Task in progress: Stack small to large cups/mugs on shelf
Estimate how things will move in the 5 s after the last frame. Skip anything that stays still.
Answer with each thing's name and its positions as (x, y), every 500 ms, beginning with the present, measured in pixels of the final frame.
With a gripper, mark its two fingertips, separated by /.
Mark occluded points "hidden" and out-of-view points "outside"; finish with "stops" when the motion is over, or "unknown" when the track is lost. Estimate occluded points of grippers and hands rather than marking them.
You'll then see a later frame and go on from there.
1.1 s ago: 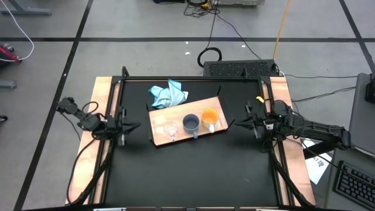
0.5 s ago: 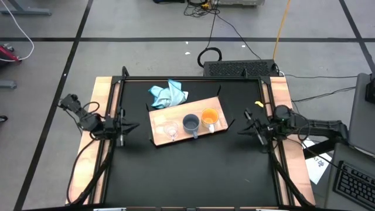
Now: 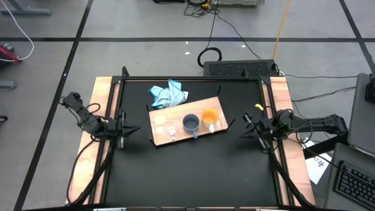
left gripper: (141, 128)/(141, 127) (140, 137)/(140, 136) (140, 140)/(140, 139) stops

